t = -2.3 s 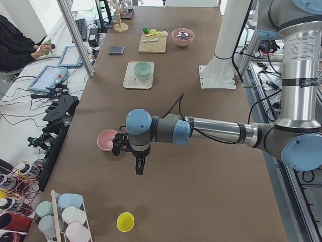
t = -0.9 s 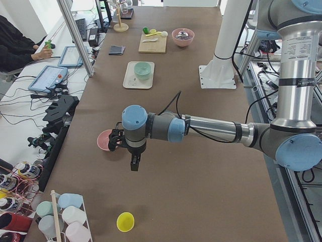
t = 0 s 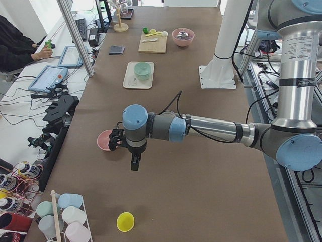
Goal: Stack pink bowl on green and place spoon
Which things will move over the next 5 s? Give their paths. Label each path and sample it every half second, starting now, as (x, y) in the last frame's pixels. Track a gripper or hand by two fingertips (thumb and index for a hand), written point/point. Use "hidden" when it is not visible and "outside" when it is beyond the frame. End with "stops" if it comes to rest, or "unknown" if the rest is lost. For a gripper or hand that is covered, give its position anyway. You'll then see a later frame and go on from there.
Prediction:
small pink bowl: (108, 140) (108, 140) (108, 140) (108, 140) (108, 140) (108, 140) (108, 140) (108, 140) (109, 140) (111, 139) (107, 124)
person's left hand: (37, 45)/(40, 47) (24, 34)/(25, 35) (10, 23)/(10, 22) (1, 16)/(0, 14) outside outside outside outside outside outside outside
robot's left gripper: (136, 168)/(140, 150) (139, 173)/(142, 155) (138, 172)/(141, 155) (136, 166)/(139, 148) (125, 159)/(129, 143) (109, 150)/(113, 136) (106, 155)/(110, 141) (106, 157)/(109, 144) (110, 155)/(112, 143) (112, 150)/(112, 149) (106, 138)/(106, 137)
robot's right gripper: (162, 2)/outside (162, 2)/outside (162, 2)/outside (162, 2)/outside (161, 4)/outside (160, 5)/(159, 1) (160, 7)/(159, 3) stops

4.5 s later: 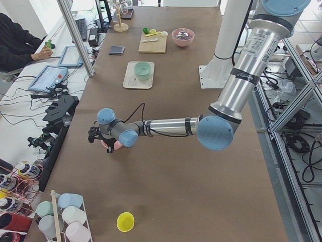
small pink bowl: (112, 140) (108, 125) (103, 110) (107, 92) (116, 75) (121, 68) (121, 66) (122, 66) (122, 66) (123, 65) (126, 62)
white spoon: (150, 40) (150, 40) (150, 40) (150, 40) (150, 40) (150, 40) (150, 40) (150, 40) (150, 40) (149, 38) (147, 34)
robot's left gripper: (112, 151)/(112, 149) (107, 140)/(107, 139) (106, 120)/(106, 119) (112, 101)/(112, 101) (123, 82)/(123, 82) (126, 75)/(126, 74) (125, 74)/(125, 73) (125, 74)/(125, 73) (126, 74)/(125, 73) (126, 73)/(125, 73) (126, 68)/(126, 67)
robot's right gripper: (159, 7)/(159, 3) (159, 7)/(158, 4) (154, 15)/(154, 11) (147, 28)/(146, 23) (146, 37)/(144, 32) (148, 41)/(146, 37) (148, 42)/(147, 37) (148, 42)/(147, 38) (148, 42)/(147, 39) (147, 39)/(147, 39) (144, 33)/(144, 33)

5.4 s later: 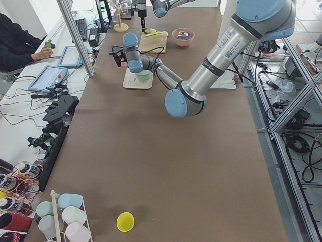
small pink bowl: (128, 59) (134, 59) (139, 59) (139, 59) (140, 60) (141, 62) (142, 64) (142, 66) stops
white spoon: (145, 31) (145, 31) (144, 31) (144, 31) (144, 31) (144, 32) (144, 32) (144, 32) (144, 32) (144, 32) (143, 38)
robot's left gripper: (129, 67)/(129, 66) (136, 62)/(136, 62) (141, 66)/(141, 65) (142, 67)/(142, 66) (142, 69)/(142, 69) (144, 71)/(144, 70) (145, 71)/(145, 70) (143, 72)/(143, 72) (142, 74)/(142, 71) (140, 76)/(140, 65) (129, 84)/(128, 72)

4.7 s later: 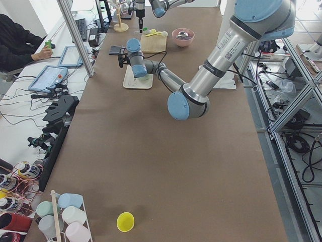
white spoon: (143, 32) (143, 43) (143, 54) (142, 59) (140, 65) stops
robot's left gripper: (135, 77)/(134, 65) (128, 95)/(128, 82) (129, 104)/(130, 92) (129, 105)/(130, 92) (129, 105)/(130, 92) (127, 106)/(128, 93) (118, 121)/(120, 107) (122, 154)/(127, 138) (133, 171)/(136, 155) (136, 177)/(138, 160) (135, 178)/(137, 160)
robot's right gripper: (140, 33)/(140, 33) (139, 41)/(139, 41) (139, 55)/(139, 55) (138, 60)/(138, 60) (136, 61)/(138, 60) (135, 55)/(139, 52) (143, 37)/(145, 30) (152, 19)/(152, 12) (156, 10)/(155, 5) stops

